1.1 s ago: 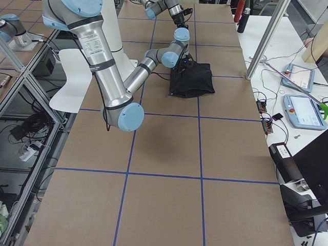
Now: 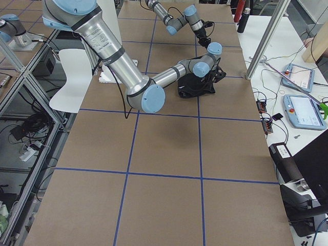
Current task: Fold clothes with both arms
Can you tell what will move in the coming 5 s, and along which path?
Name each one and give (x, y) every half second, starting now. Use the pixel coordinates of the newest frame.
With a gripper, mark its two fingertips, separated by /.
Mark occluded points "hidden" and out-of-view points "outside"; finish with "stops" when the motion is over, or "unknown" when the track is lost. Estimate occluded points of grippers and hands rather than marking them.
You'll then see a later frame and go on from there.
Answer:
robot's left gripper: (208, 50)/(208, 50) (217, 50)/(218, 50) (218, 46)/(224, 46) (212, 41)/(218, 40) (205, 28)/(205, 30) (205, 12)/(201, 16) outside/(197, 0) outside outside outside outside
robot's right gripper: (206, 85)/(206, 85) (217, 84)/(215, 86) (226, 76)/(217, 83) (222, 74)/(213, 82) (219, 91)/(213, 102) (217, 119)/(214, 134) (207, 148)/(208, 166) (198, 159)/(200, 178) (195, 162)/(198, 182) (191, 155)/(194, 173) (186, 151)/(188, 169)

